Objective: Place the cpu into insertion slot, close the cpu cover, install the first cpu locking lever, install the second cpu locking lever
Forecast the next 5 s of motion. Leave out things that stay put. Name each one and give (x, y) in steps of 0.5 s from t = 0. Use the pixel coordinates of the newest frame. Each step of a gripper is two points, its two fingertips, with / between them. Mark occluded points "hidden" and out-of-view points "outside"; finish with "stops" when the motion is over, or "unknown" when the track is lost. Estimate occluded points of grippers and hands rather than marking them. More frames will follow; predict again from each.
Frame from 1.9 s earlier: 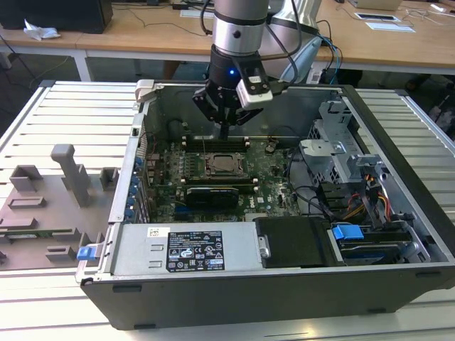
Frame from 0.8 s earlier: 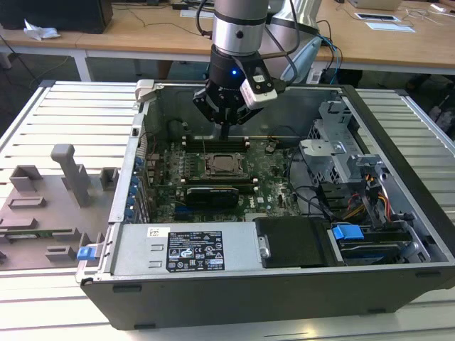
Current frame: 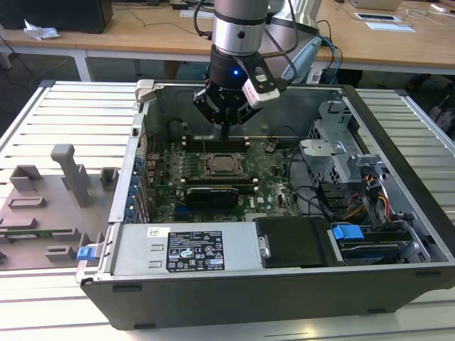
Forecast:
gripper: (224, 140)/(224, 140) (224, 140)/(224, 140) (224, 140)/(224, 140) (224, 139)/(224, 139) (225, 132)/(225, 132) (225, 130)/(225, 130) (225, 130)/(225, 130) (221, 130)/(221, 130) (215, 130)/(215, 130) (210, 130)/(210, 130) (205, 130)/(205, 130)

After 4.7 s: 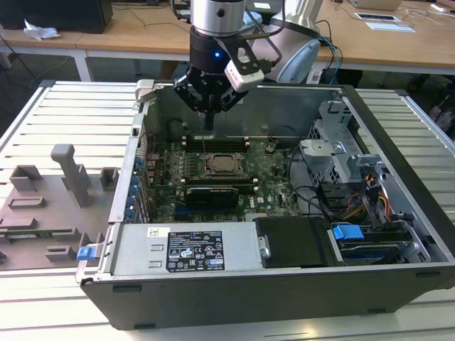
gripper: (209, 130)/(208, 130) (203, 130)/(203, 130) (200, 130)/(200, 130) (199, 131)/(198, 131) stops

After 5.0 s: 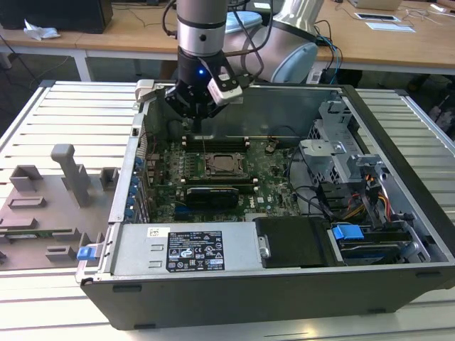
metal CPU locking lever: (204, 146) (214, 147) (220, 147) stops
gripper: (197, 133)/(196, 133) (205, 133)/(205, 133) (211, 133)/(211, 133) (212, 133)/(212, 133) (212, 135)/(212, 135) (212, 138)/(212, 138) (212, 141)/(212, 141) (212, 145)/(212, 145) (214, 146)/(214, 146) (219, 148)/(219, 148) (222, 150)/(222, 150)

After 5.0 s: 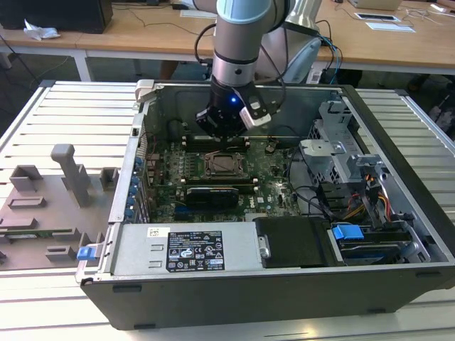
gripper: (222, 150)/(222, 150) (224, 151)/(224, 151) (225, 153)/(225, 153) (227, 154)/(227, 154) (229, 153)/(229, 153) (229, 149)/(229, 149) (230, 153)/(230, 153) (230, 156)/(230, 156) (231, 159)/(230, 159) (231, 157)/(230, 157) (232, 148)/(232, 148)

